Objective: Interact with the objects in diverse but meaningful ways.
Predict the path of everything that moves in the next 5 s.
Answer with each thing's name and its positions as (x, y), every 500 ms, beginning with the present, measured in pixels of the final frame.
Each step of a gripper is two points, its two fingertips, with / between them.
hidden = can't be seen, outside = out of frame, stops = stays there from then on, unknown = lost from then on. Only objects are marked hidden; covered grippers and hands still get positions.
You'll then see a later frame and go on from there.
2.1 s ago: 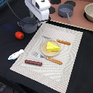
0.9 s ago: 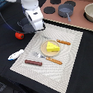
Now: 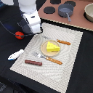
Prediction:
gray two-handled pot: (29, 25) (30, 19) (37, 14) (41, 11) (44, 7) (47, 4) (46, 4) (47, 3) (47, 4) (47, 5) (47, 5)
gripper: (33, 31)/(31, 28) (35, 21)/(35, 21) (42, 15)/(42, 15) (47, 12)/(47, 11) (51, 5)/(51, 5) (52, 4)/(52, 3) (51, 4)/(51, 4) (52, 3)/(52, 3) (53, 5)/(53, 5) (53, 5)/(53, 5) (52, 5)/(52, 5)

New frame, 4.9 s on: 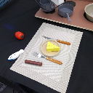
gripper: (53, 5)/(52, 5) (52, 7)/(52, 7) (53, 8)/(52, 8) (54, 9)/(51, 6) (56, 2)/outside outside outside outside (54, 4)/outside (47, 14)/(39, 8) (39, 25)/(33, 17)

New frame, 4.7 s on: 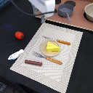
red toy tomato: (19, 35) (19, 35) (19, 35) (19, 35) (19, 35) (19, 35) (19, 35) (19, 35) (19, 36) (19, 35) (21, 29)
gripper: (44, 18)/(37, 12) (36, 29)/(30, 20) (26, 34)/(26, 24) (19, 36)/(25, 26) (17, 35)/(26, 27) (16, 35)/(25, 28) (15, 36)/(24, 29) (15, 39)/(24, 32) (17, 40)/(23, 35) (17, 39)/(22, 35) (17, 31)/(23, 28)

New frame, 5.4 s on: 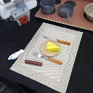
red toy tomato: (24, 20) (32, 17) (40, 15) (45, 16) (49, 19) (52, 22) (52, 25) (51, 28) (51, 29) (54, 30) (54, 30)
gripper: (21, 22)/(27, 19) (29, 16)/(35, 13) (37, 16)/(43, 12) (43, 18)/(50, 14) (47, 21)/(54, 18) (49, 24)/(56, 22) (50, 27)/(57, 25) (48, 30)/(54, 29) (48, 32)/(54, 30) (51, 29)/(60, 27) (51, 28)/(62, 25)

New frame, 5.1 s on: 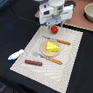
gripper: (50, 27)/(61, 25) (45, 20)/(57, 18) (37, 20)/(50, 18) (30, 26)/(44, 25) (21, 34)/(35, 32) (12, 42)/(27, 40) (12, 46)/(26, 40) (16, 49)/(22, 38) (21, 49)/(18, 38) (22, 50)/(13, 41) (19, 54)/(10, 47)

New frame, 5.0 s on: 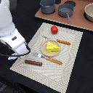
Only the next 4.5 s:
white and blue toy fish: (16, 55) (16, 55) (16, 55) (16, 55) (17, 55) (23, 48) (31, 40) (38, 32) (44, 27) (47, 23)
gripper: (19, 54)/(10, 47) (20, 56)/(11, 48) (20, 57)/(12, 49) (19, 56)/(16, 53) (19, 55)/(16, 53) (23, 49)/(20, 46) (33, 37)/(29, 35) (42, 30)/(38, 29) (47, 26)/(43, 24) (51, 22)/(48, 20)

